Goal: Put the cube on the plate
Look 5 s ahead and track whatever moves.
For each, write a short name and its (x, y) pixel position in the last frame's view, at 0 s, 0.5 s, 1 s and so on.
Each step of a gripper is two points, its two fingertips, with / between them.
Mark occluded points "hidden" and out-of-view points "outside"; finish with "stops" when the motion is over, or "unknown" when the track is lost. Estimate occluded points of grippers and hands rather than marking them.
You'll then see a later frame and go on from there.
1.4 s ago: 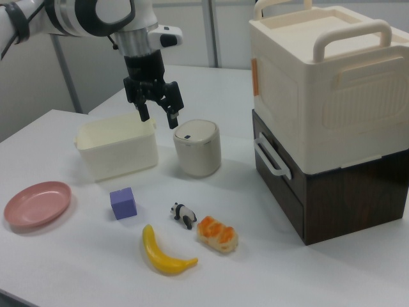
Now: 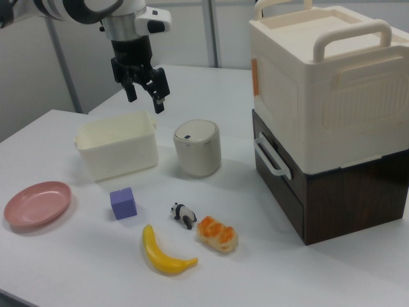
gripper: (160, 111)/(135, 101) (159, 111)/(134, 101) (148, 117)/(122, 109) (128, 136)/(101, 130) (126, 144)/(98, 140) (128, 164)/(101, 164) (119, 187)/(91, 191) (131, 190)/(104, 197) (136, 201)/(109, 211) (142, 205)/(116, 216) (138, 207)/(120, 215)

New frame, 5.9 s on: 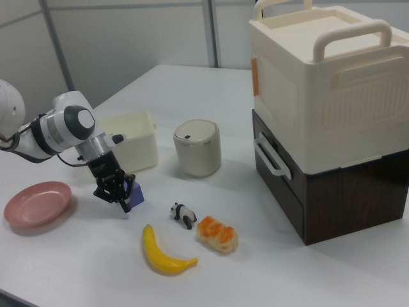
purple cube: (129, 194) (129, 194) (129, 194) (129, 194) (129, 194) (129, 194) (130, 195) (121, 189) (103, 178) (82, 184) (61, 195)
gripper: (129, 212)/(129, 212) (128, 190)/(121, 193) (134, 161)/(111, 164) (133, 180)/(119, 175) (132, 189)/(120, 183) (133, 192)/(121, 186) (133, 201)/(122, 195) (133, 203)/(125, 199) (114, 190)/(105, 188) (70, 179)/(60, 179) (40, 193)/(32, 193)

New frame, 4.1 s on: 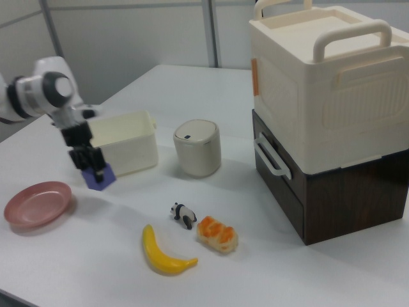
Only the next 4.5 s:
purple cube: (98, 175) (77, 186) (56, 197) (35, 208) stops
gripper: (103, 184)/(94, 183) (60, 181)/(50, 181) (39, 195)/(31, 195) (37, 193)/(25, 193) (44, 187)/(32, 186) (83, 153)/(68, 152) (135, 129)/(114, 128) (183, 116)/(155, 113) (194, 119)/(164, 113) (177, 116)/(150, 107)

